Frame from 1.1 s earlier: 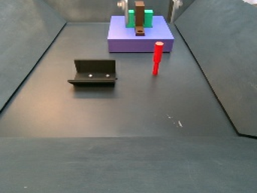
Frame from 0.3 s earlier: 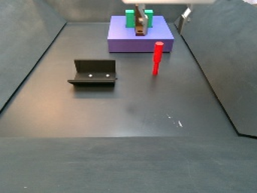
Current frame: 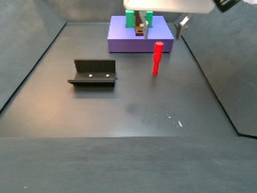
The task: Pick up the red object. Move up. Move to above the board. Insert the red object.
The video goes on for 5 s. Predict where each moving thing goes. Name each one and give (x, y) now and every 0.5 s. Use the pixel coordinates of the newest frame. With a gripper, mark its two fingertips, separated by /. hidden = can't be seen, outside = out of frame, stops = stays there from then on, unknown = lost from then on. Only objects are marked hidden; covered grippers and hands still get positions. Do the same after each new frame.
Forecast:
red peg: (157, 58) (157, 58) (157, 58) (157, 58) (156, 57) (155, 56) (158, 36) (160, 24) hidden hidden hidden
gripper: (145, 37)/(175, 38) (142, 42)/(172, 43) (142, 54)/(170, 55) (150, 55)/(162, 55) (148, 55)/(161, 55) (147, 54)/(160, 54) (151, 41)/(164, 41) outside outside outside outside

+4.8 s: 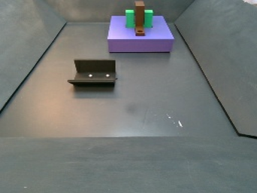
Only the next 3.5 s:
red peg: hidden hidden hidden (136, 1) (139, 8) (142, 15) (141, 19) (140, 23)
gripper: outside outside outside outside (132, 12)/(143, 11) (134, 13)/(145, 12) (135, 15)/(146, 14) (132, 22)/(143, 21)

